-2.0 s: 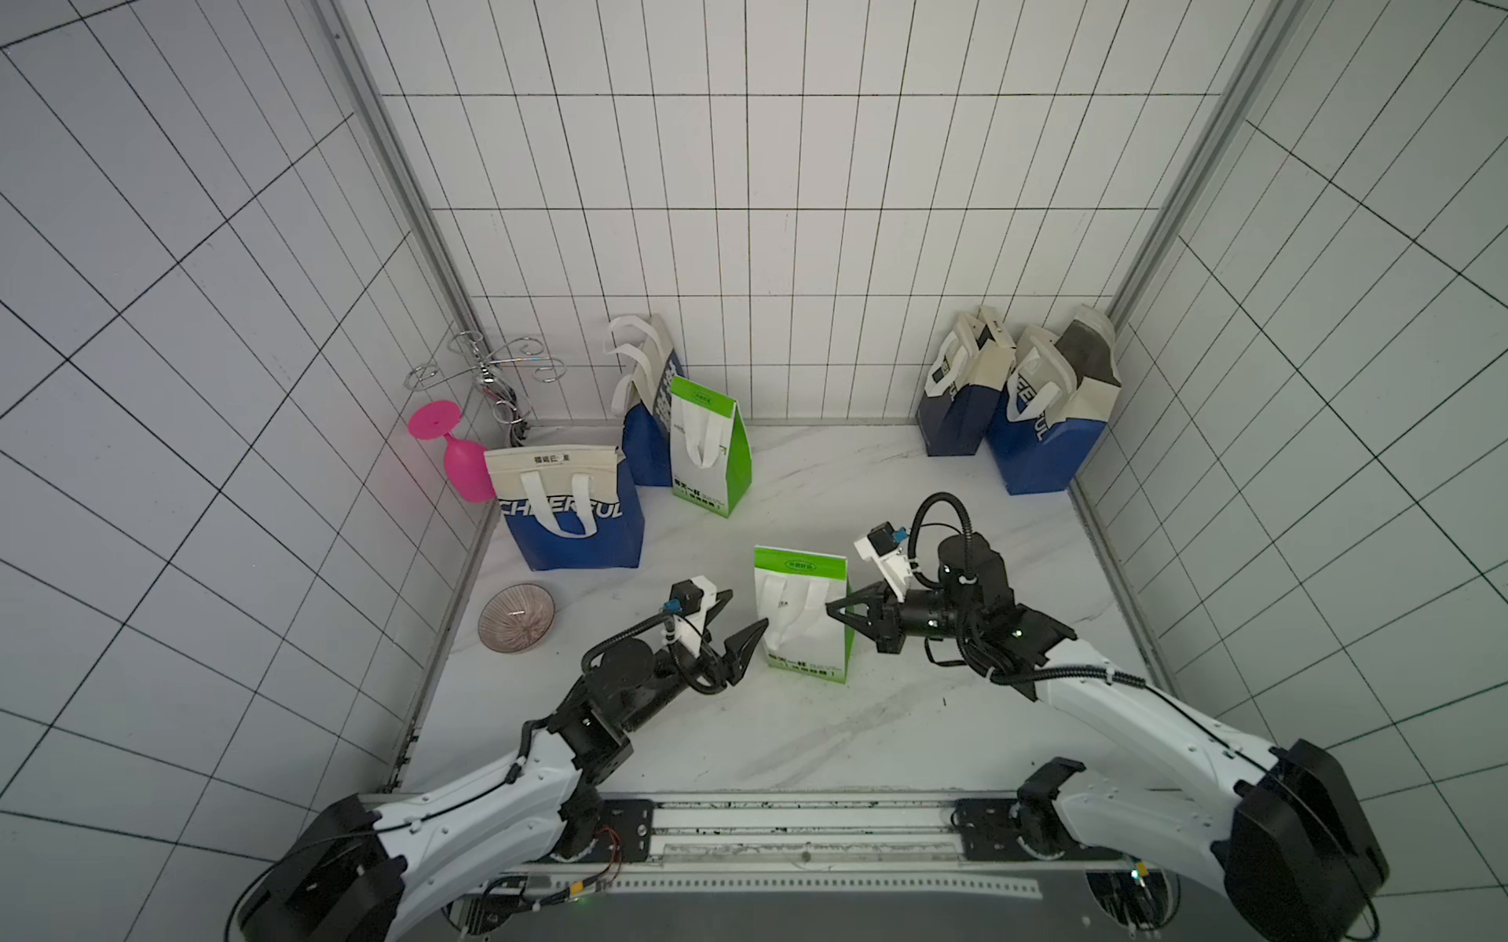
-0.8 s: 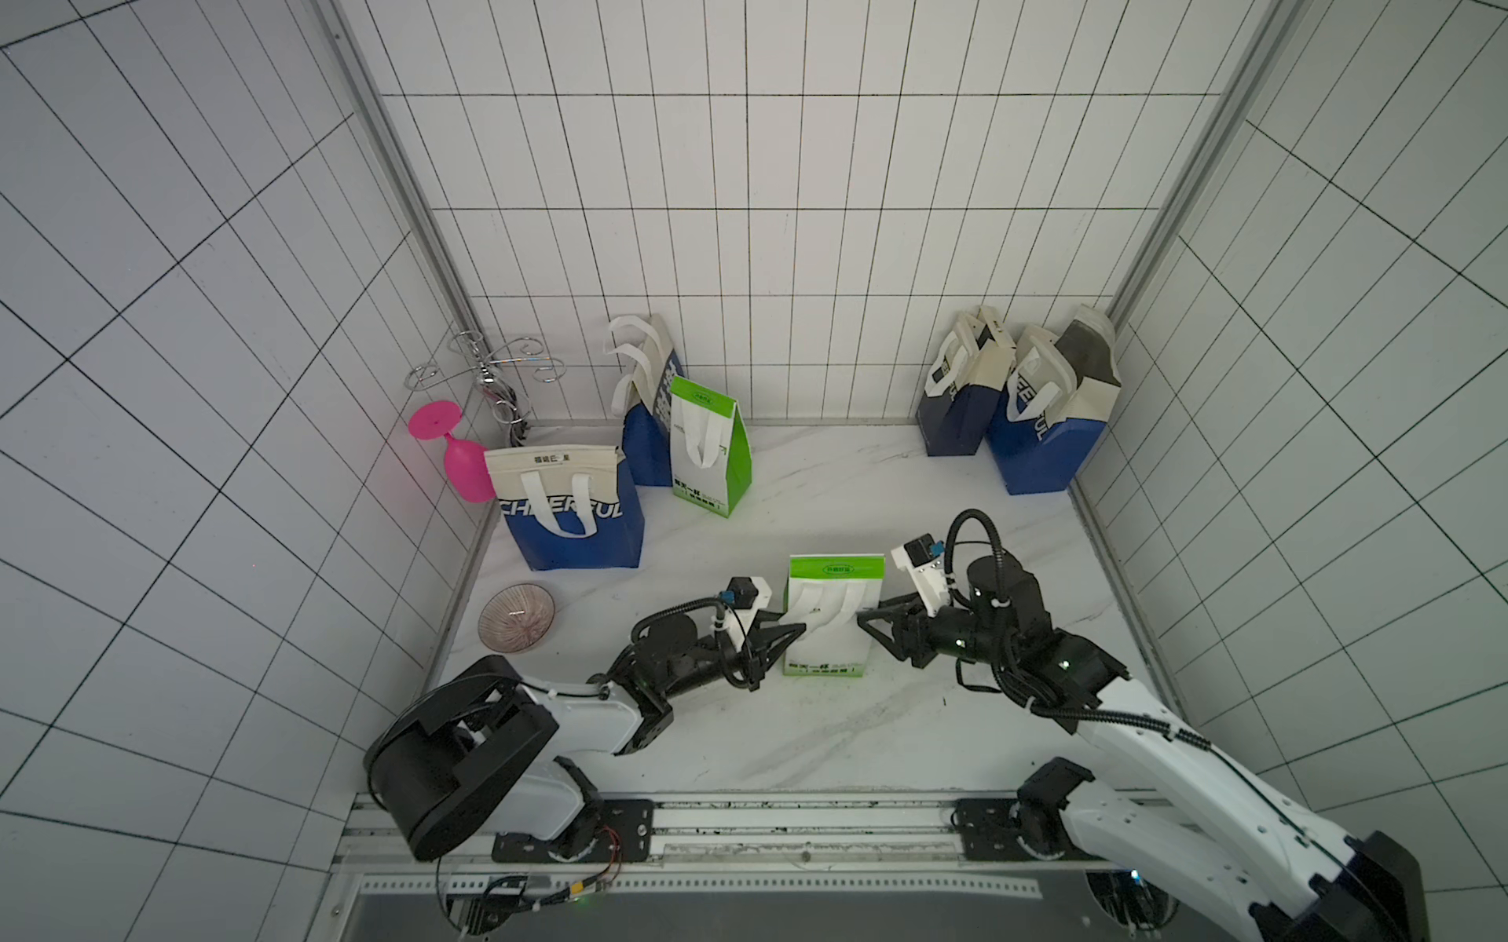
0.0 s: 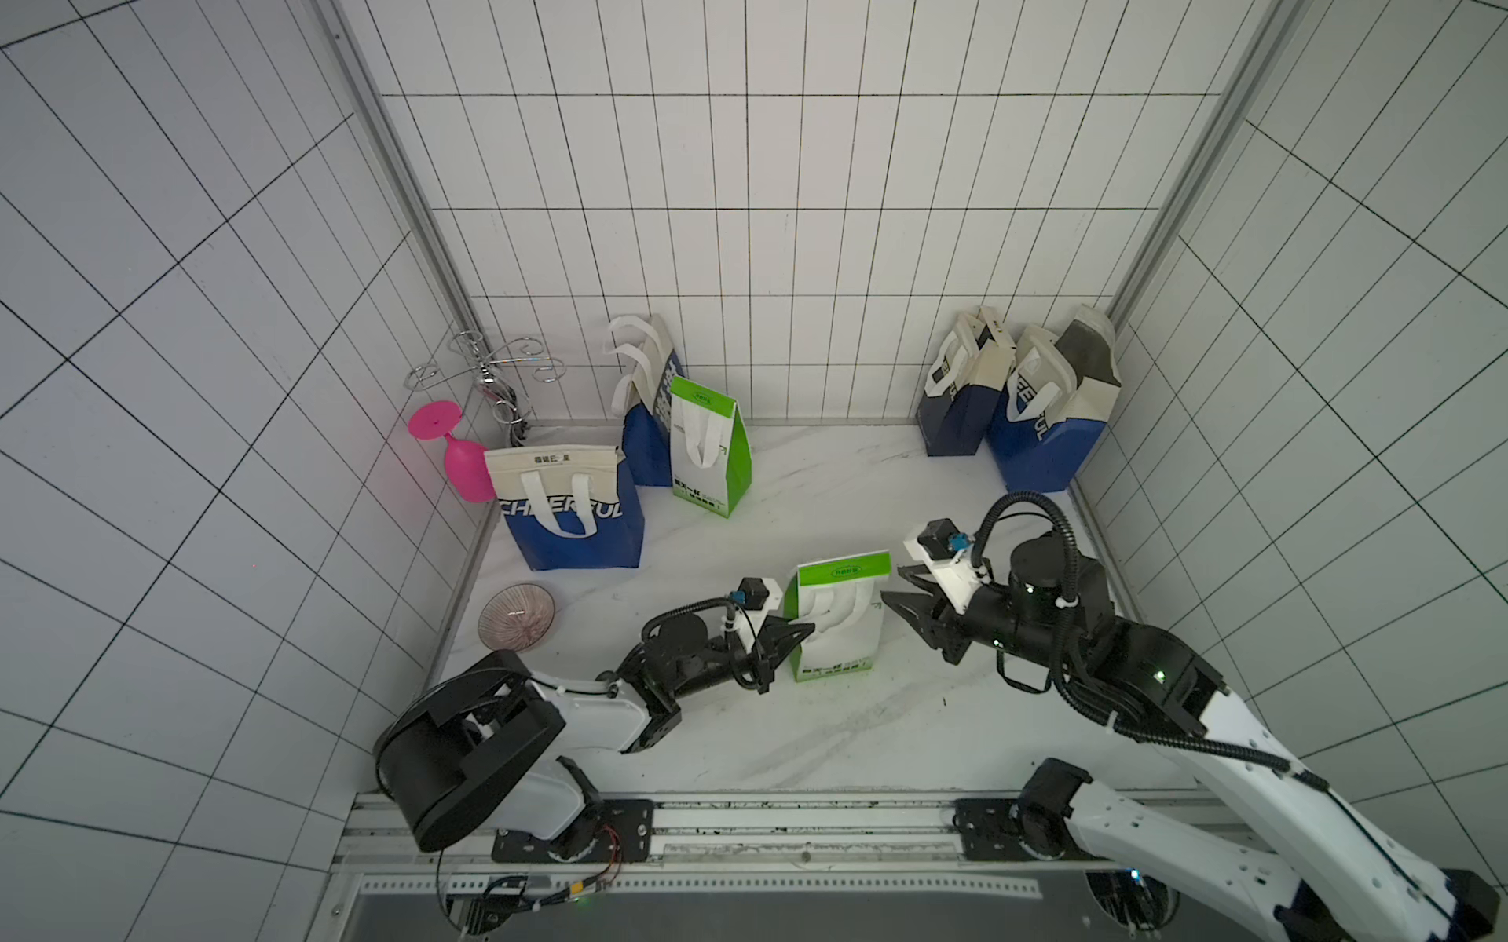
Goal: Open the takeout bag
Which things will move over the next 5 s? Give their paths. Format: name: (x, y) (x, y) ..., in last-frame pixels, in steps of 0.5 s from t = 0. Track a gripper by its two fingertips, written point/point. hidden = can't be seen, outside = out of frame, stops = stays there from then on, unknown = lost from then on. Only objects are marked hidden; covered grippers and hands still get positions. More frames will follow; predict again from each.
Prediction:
robot's right gripper: (881, 597)/(896, 576) (810, 594)/(821, 565) (807, 584)/(815, 559) (806, 601)/(812, 573) (805, 600)/(811, 570) (802, 584)/(808, 555) (800, 571)/(806, 548) (799, 568)/(805, 548) (801, 557)/(803, 551) (806, 556)/(809, 549) (807, 564)/(817, 542)

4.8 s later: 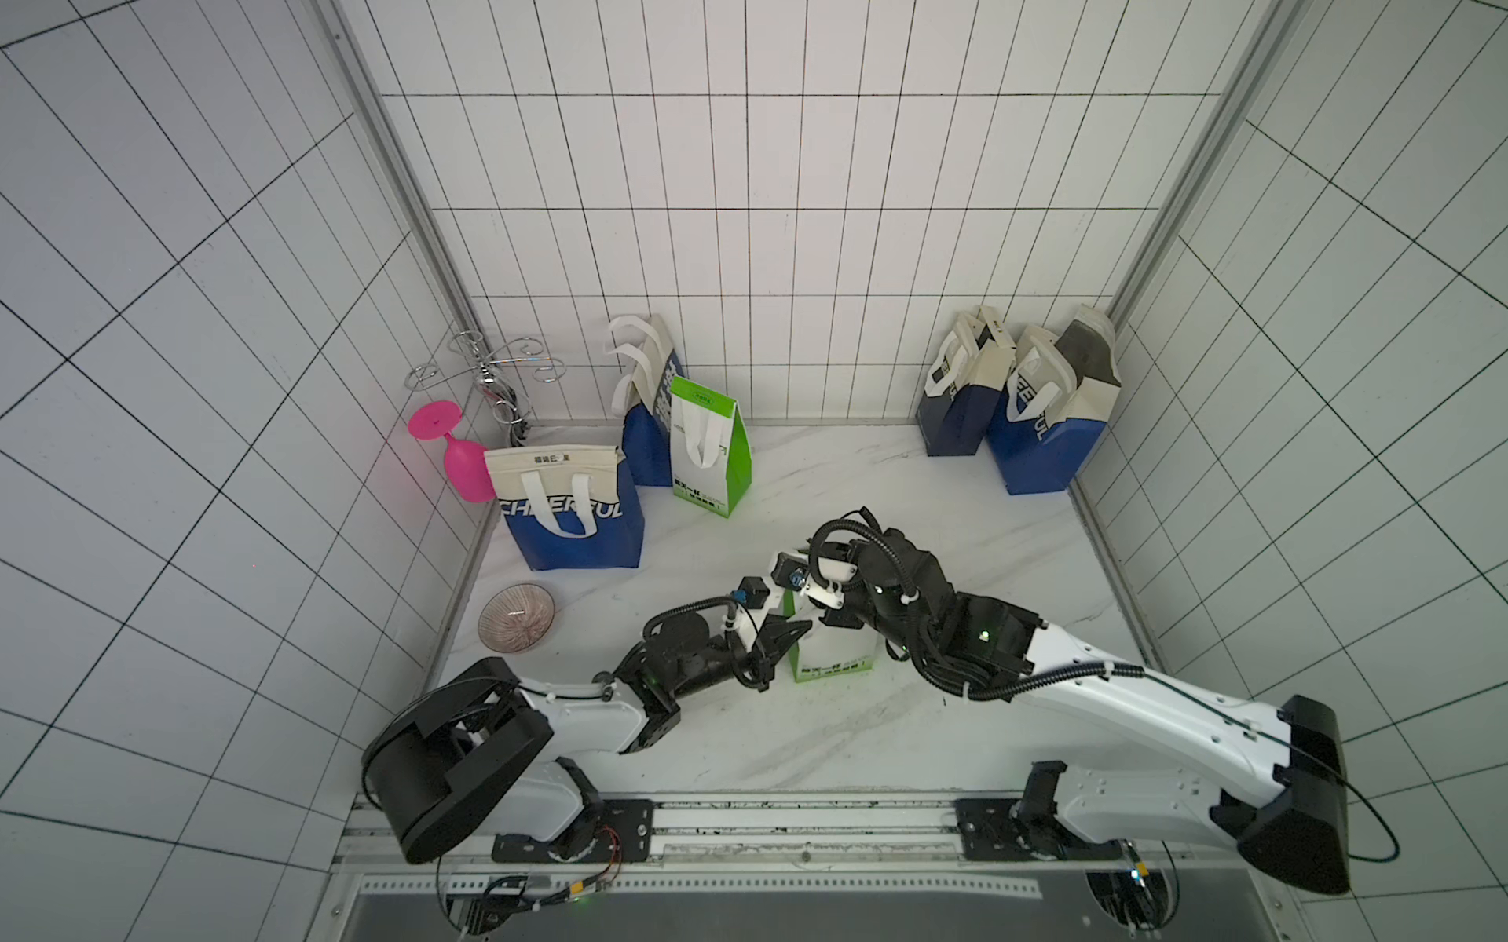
robot's right gripper: (806, 562)/(815, 541) (805, 560)/(815, 539) (808, 556)/(809, 551) (811, 556)/(811, 556) (820, 548)/(820, 548) (834, 532)/(834, 532) (841, 533)/(841, 533) (839, 534)/(844, 518) (848, 545)/(854, 528) (849, 554)/(850, 554) (852, 549)/(852, 549)

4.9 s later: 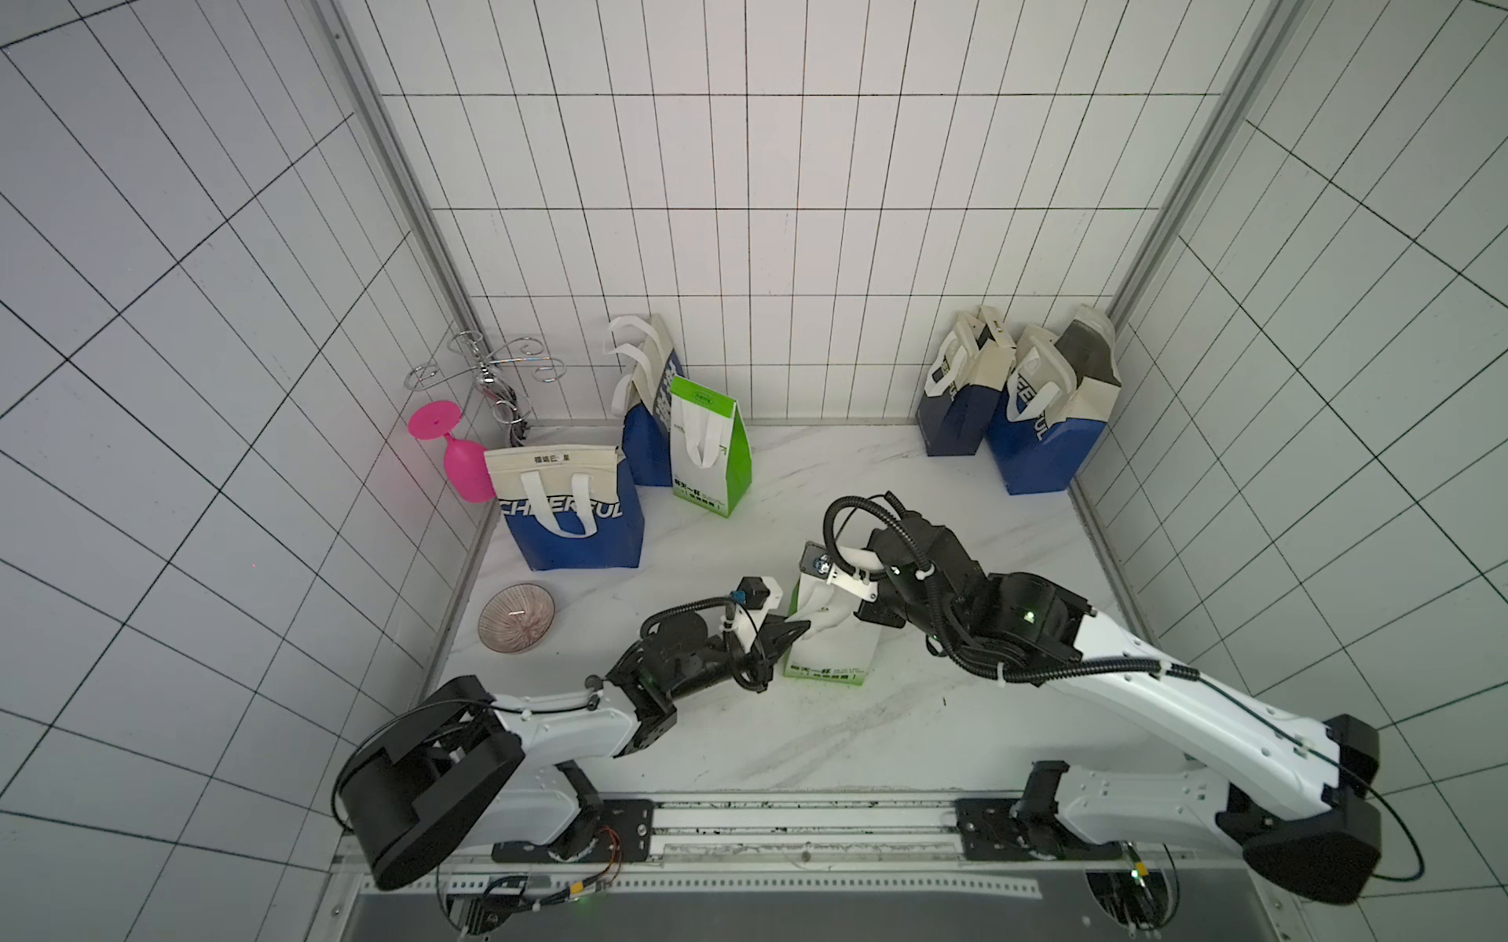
green and white takeout bag: (836, 612) (839, 614) (841, 615) (841, 615) (841, 615) (840, 614) (839, 612) (842, 587) (874, 531) (934, 469) (976, 434)
robot's left gripper: (807, 623)/(808, 624) (808, 622)/(808, 623) (807, 623)/(808, 624) (806, 623)/(807, 624) (806, 624)/(807, 624) (806, 624)/(807, 625) (806, 623)/(806, 624) (779, 599)/(806, 628) (751, 588)/(783, 613) stops
robot's right gripper: (853, 552)/(853, 552) (855, 536)/(855, 536) (863, 527)/(863, 527) (873, 516)/(891, 482) (901, 545)/(932, 514) (884, 611)/(913, 581) (863, 591)/(874, 581) (871, 566)/(871, 566) (937, 485)/(937, 485) (991, 425)/(991, 425) (1016, 404)/(1016, 404)

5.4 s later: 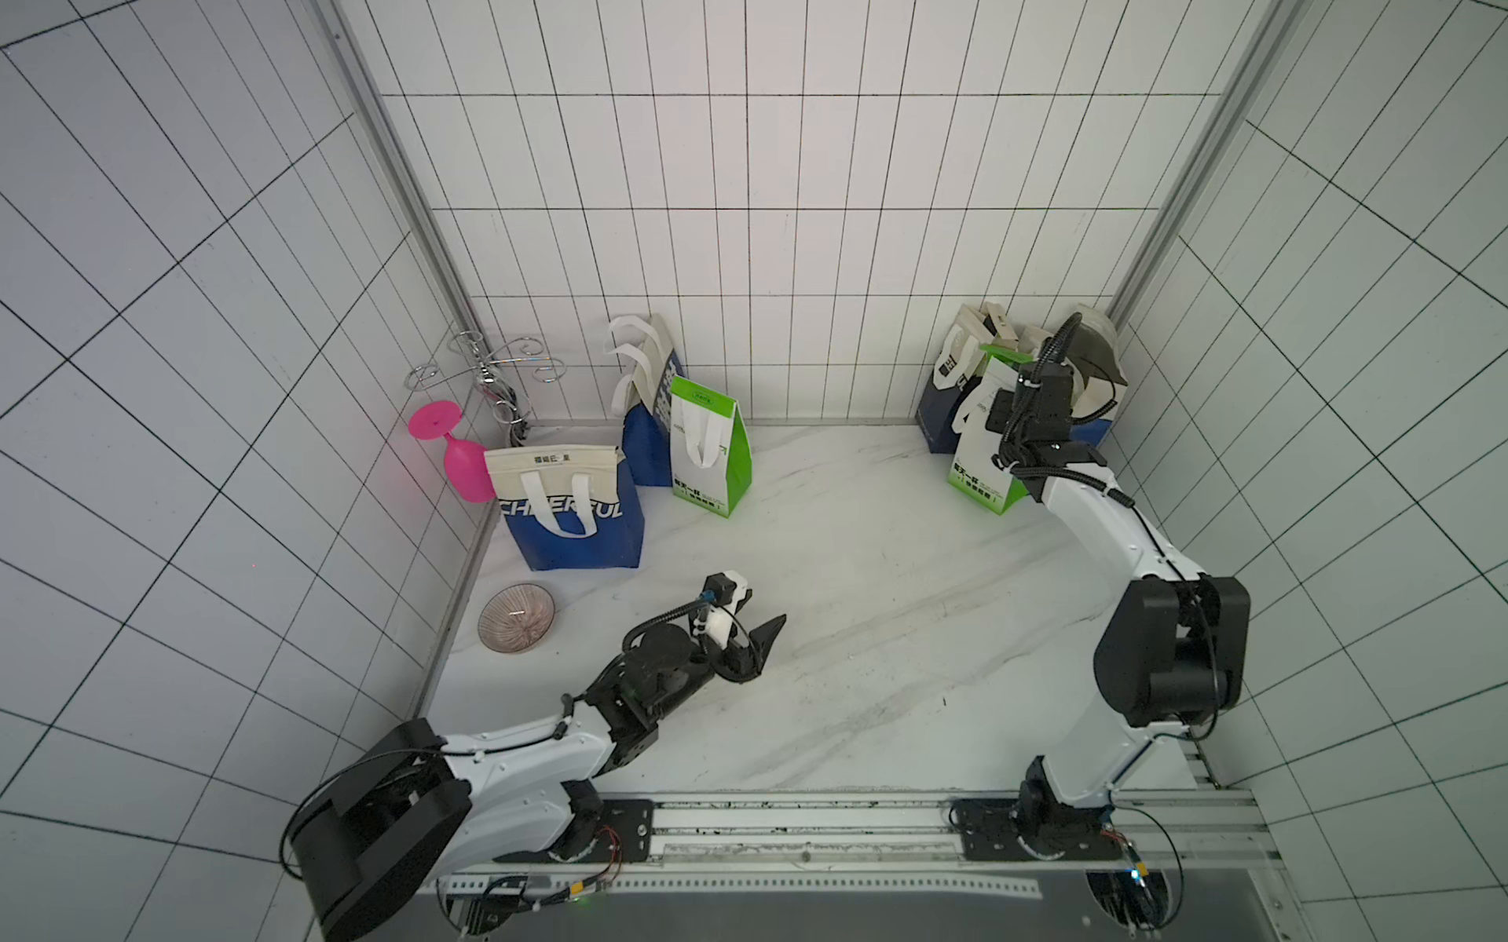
green and white takeout bag: (709, 447) (709, 447) (709, 447) (709, 447) (709, 447) (709, 447) (714, 453) (738, 483) (766, 528) (794, 593) (816, 622)
robot's left gripper: (751, 593)/(783, 617) (751, 593)/(783, 617) (752, 594)/(783, 618) (746, 592)/(779, 615) (700, 577)/(741, 593) (667, 580)/(715, 587) (665, 581)/(712, 587) (667, 582)/(713, 589) (681, 582)/(726, 594) (706, 588)/(747, 609) (746, 604)/(780, 638)
robot's right gripper: (1031, 396)/(1031, 396) (1017, 397)/(1017, 397) (1003, 387)/(1009, 389) (1000, 379)/(1022, 388) (896, 454)/(926, 453) (771, 502)/(798, 494) (715, 449)/(736, 444) (719, 439)/(719, 439) (775, 515)/(775, 515) (820, 590)/(820, 589) (839, 618)/(839, 618)

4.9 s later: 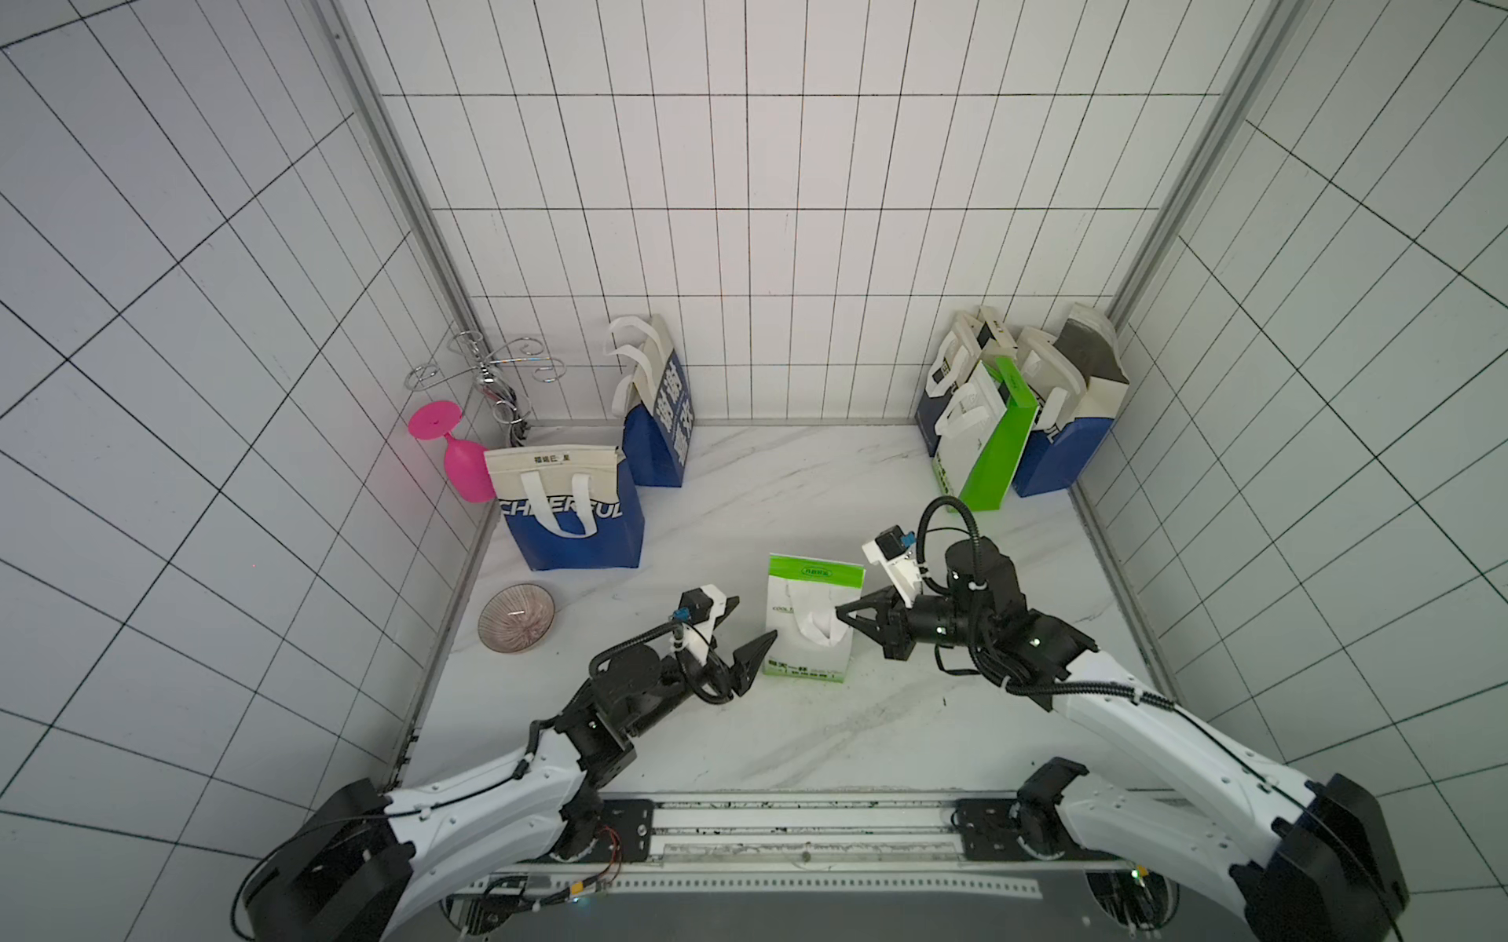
green and white takeout bag: (813, 617) (828, 637) stops
robot's left gripper: (738, 600)/(774, 632) (779, 623)/(800, 654) (801, 644)/(807, 657) stops
robot's right gripper: (836, 614)/(836, 614) (853, 635)/(853, 635) (854, 637)/(857, 634) (879, 636)/(894, 618) (876, 638)/(888, 618) (828, 655)/(838, 625) (816, 650)/(826, 618) (815, 644)/(823, 613) (811, 642)/(817, 614) (797, 625)/(803, 600) (798, 608)/(804, 587)

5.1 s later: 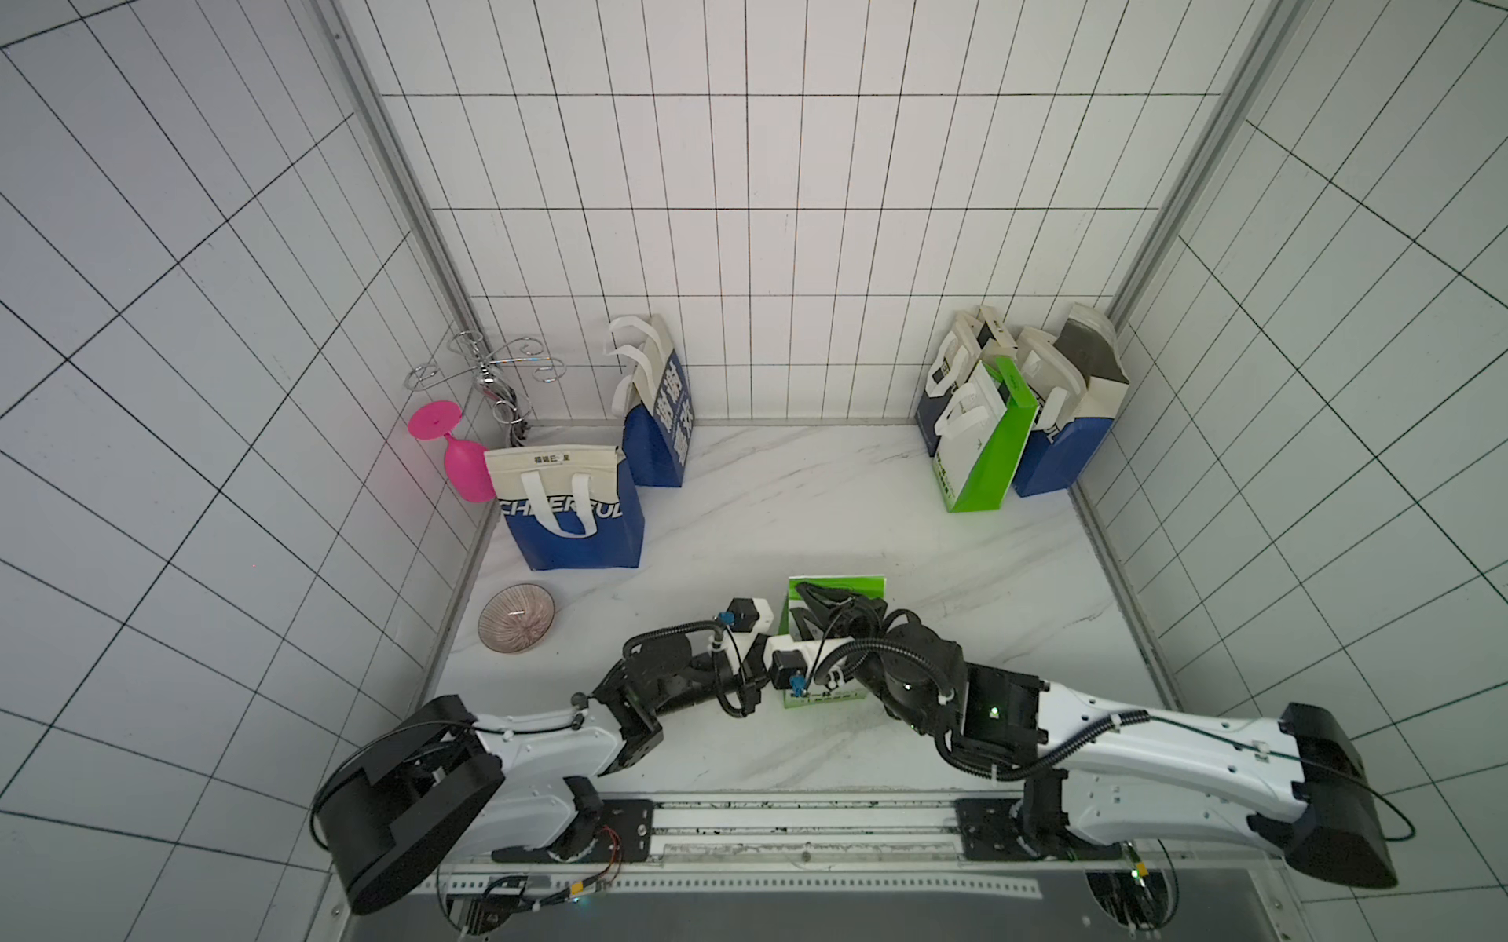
robot's right gripper: (797, 606)/(803, 585) (797, 589)/(802, 573) (800, 574)/(800, 574) (808, 568)/(808, 568) (825, 551)/(825, 550) (824, 549)/(824, 549) (823, 549)/(823, 549) (830, 528)/(830, 528) (830, 531)/(830, 531) (831, 516)/(839, 490) (890, 580)/(918, 545)

